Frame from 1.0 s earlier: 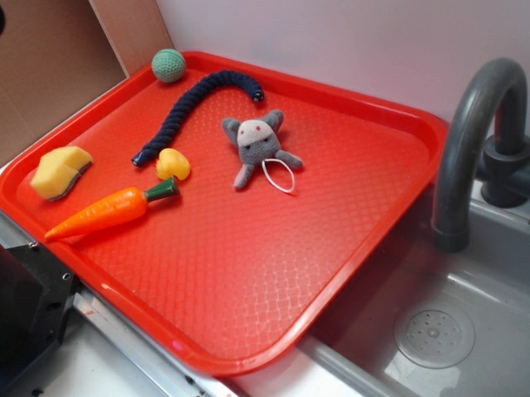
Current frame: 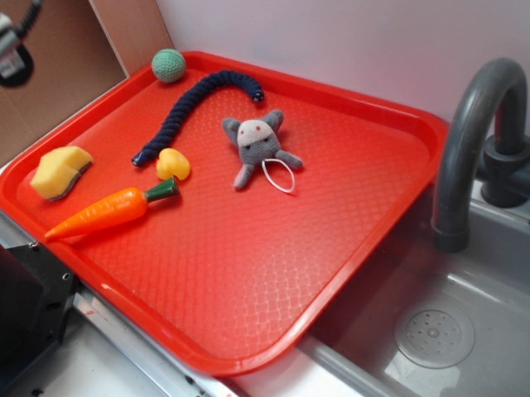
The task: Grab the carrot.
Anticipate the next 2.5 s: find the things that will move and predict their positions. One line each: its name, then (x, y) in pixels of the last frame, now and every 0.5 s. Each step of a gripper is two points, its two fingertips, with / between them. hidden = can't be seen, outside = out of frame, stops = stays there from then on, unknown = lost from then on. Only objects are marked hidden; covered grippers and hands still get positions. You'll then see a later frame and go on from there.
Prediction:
orange toy carrot: (114, 209) (114, 209) (114, 209) (115, 210) (114, 203) (102, 183)
robot's right gripper: outside/(33, 83) (59, 112)/(89, 140) (93, 142)/(122, 176) (116, 196)/(140, 238) (128, 207)/(143, 238) (109, 195)/(129, 220)

